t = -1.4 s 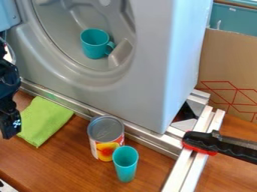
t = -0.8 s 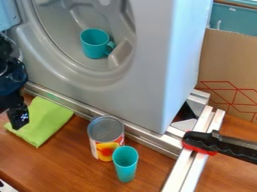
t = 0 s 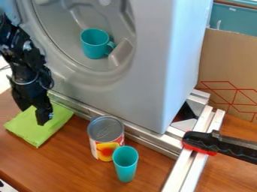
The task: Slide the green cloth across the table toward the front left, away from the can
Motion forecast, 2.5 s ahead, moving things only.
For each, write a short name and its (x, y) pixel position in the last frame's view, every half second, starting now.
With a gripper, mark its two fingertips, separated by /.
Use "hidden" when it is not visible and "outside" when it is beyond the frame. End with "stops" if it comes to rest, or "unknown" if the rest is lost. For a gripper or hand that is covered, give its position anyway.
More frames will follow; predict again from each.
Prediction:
green cloth: (39, 121) (39, 121) (40, 122) (20, 151) (14, 156) (15, 154)
black robot gripper: (41, 125)/(23, 111) (39, 127)/(22, 114) (44, 134)/(29, 123) (22, 165)/(7, 152) (13, 173)/(0, 159) outside

